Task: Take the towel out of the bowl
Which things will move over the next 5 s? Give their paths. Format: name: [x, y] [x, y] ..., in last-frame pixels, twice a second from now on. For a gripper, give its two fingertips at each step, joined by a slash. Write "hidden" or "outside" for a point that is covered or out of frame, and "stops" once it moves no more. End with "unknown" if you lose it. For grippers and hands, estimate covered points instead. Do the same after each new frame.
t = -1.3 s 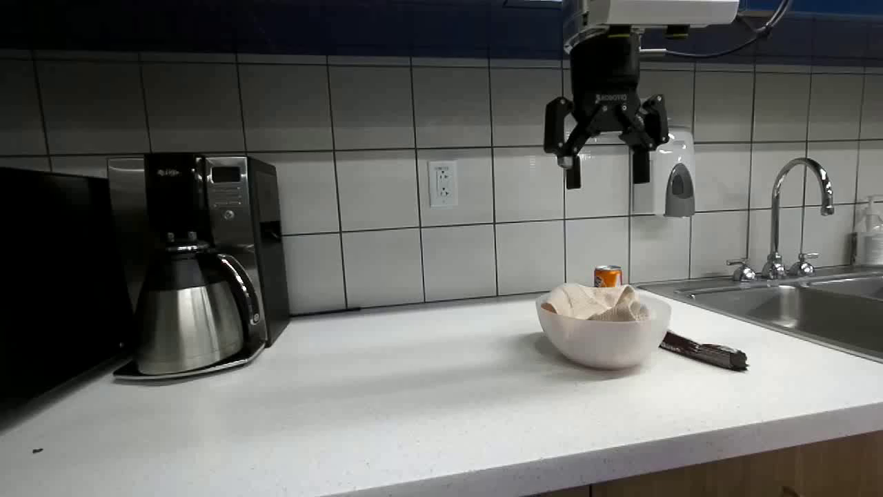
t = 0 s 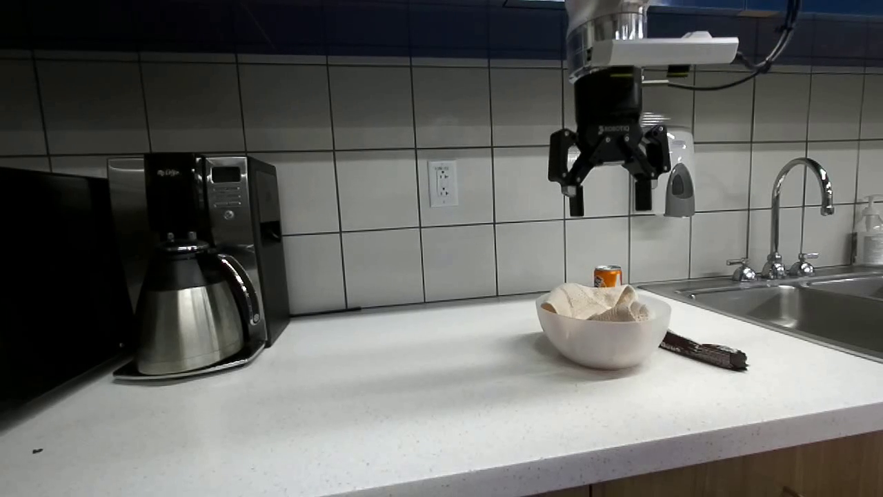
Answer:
gripper: [640, 210]/[581, 216] [650, 250]/[593, 257] [665, 266]/[607, 274] [677, 285]/[617, 294] [667, 294]/[609, 300] [649, 303]/[592, 307] [629, 321]/[572, 322] [634, 326]/[577, 325] [636, 332]/[578, 332] [632, 339]/[593, 339] [616, 336]/[609, 336]

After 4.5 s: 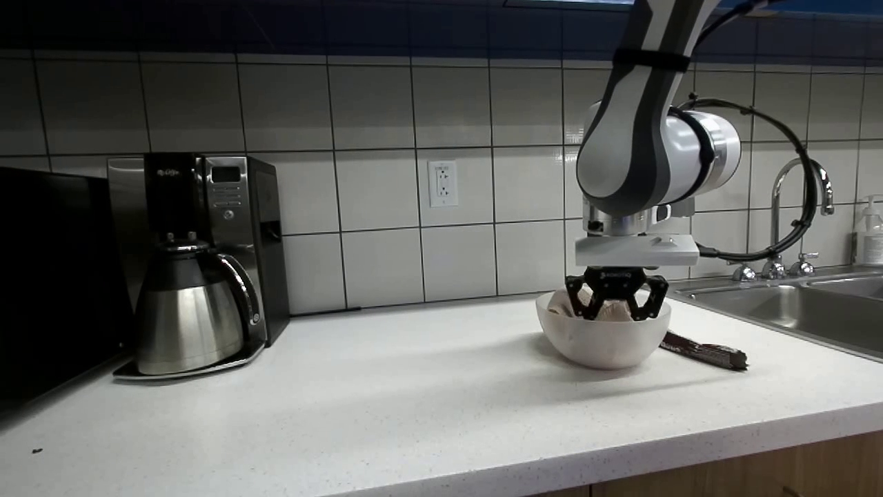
beige towel: [603, 324] [601, 308] [599, 292] [583, 265] [558, 231] [516, 224] [462, 246] [453, 292] [464, 339] [474, 361] [478, 369]
gripper: [631, 339]/[595, 339] [615, 334]/[609, 334] [614, 285]/[608, 286] [594, 218]/[588, 218] [574, 191]/[568, 191] [527, 193]/[521, 193] [468, 206]/[462, 206] [461, 252]/[455, 253] [477, 307]/[470, 308] [505, 332]/[483, 335] [529, 311]/[471, 317]

